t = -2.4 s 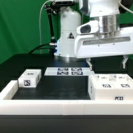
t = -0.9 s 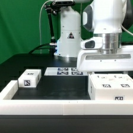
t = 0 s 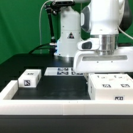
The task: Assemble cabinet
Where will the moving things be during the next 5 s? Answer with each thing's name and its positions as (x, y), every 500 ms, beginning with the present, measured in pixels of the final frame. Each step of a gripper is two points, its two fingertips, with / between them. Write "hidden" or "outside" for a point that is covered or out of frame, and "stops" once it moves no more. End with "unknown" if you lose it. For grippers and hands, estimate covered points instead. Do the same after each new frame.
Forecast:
white cabinet body with doors: (112, 88) (112, 88) (112, 88) (112, 87) (112, 85) (113, 82) (113, 81) (113, 78) (113, 77) (114, 76) (114, 75)
gripper: (92, 86)/(116, 85) (93, 86)/(116, 85) (101, 86)/(110, 85) (103, 86)/(108, 85) (103, 75)/(108, 74) (103, 73)/(108, 73) (104, 65)/(110, 65) (105, 62)/(110, 61) (108, 52)/(113, 52) (108, 51)/(112, 51) (109, 49)/(112, 49)

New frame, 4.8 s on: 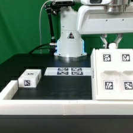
white cabinet body with doors: (114, 75) (113, 75) (115, 73) (111, 76) (109, 77) stops
gripper: (109, 48)/(113, 48) (108, 48)/(111, 47) (112, 47)/(113, 47) (110, 47)/(111, 47) (113, 48)/(113, 48) (106, 49)/(119, 48) (98, 48)/(124, 47) (93, 49)/(118, 48) (63, 55)/(88, 54) (46, 56)/(71, 56) (16, 61)/(40, 61)

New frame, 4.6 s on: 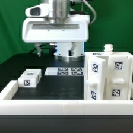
white rectangular cabinet top block: (30, 78) (30, 78) (30, 78) (30, 78) (30, 78) (31, 79) (35, 70) (58, 41) (72, 33) (84, 31) (106, 37)
gripper: (41, 56)/(66, 56) (13, 63)/(37, 62) (10, 70)/(34, 69) (17, 75)/(40, 74) (20, 77)/(40, 77) (22, 77)/(38, 77) (27, 65)/(43, 64) (50, 37)/(68, 36) (60, 31)/(80, 31) (74, 29)/(94, 28) (93, 35)/(115, 34)

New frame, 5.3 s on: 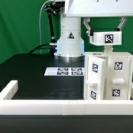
white cabinet body with doors: (108, 77) (109, 77) (108, 77) (109, 78) (110, 78) (112, 78) (114, 78) (115, 79) stops
white rectangular cabinet top block: (106, 38) (110, 44) (111, 46) (111, 46) (111, 46) (112, 46) (114, 47) (116, 47) stops
gripper: (93, 36)/(115, 35) (100, 40)/(121, 39) (98, 44)/(119, 43) (98, 43)/(119, 43) (99, 44)/(121, 43) (103, 44)/(121, 44) (109, 44)/(120, 44) (115, 44)/(115, 45) (118, 40)/(117, 42) (119, 36)/(121, 36) (116, 35)/outside

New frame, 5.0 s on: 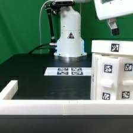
white rectangular cabinet top block: (116, 48) (116, 48) (116, 48) (116, 48) (116, 48) (116, 48) (116, 48) (116, 48) (118, 48) (119, 49) (117, 49)
gripper: (116, 35)/outside (110, 37)/outside (110, 38)/outside (115, 41)/outside (116, 44)/(127, 39) (113, 47)/(124, 42) (113, 46)/(122, 43) (110, 46)/(125, 43) (108, 46)/(128, 44) (107, 46)/(130, 44) (109, 46)/(131, 45)

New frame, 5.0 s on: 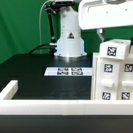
gripper: (109, 46)/(131, 45) (111, 47)/(129, 45) (115, 47)/(125, 46) (124, 46)/(119, 46) (127, 43)/(122, 44) (125, 41)/(130, 41) (122, 37)/outside (115, 40)/outside (114, 41)/outside (120, 40)/outside (122, 42)/(132, 37)

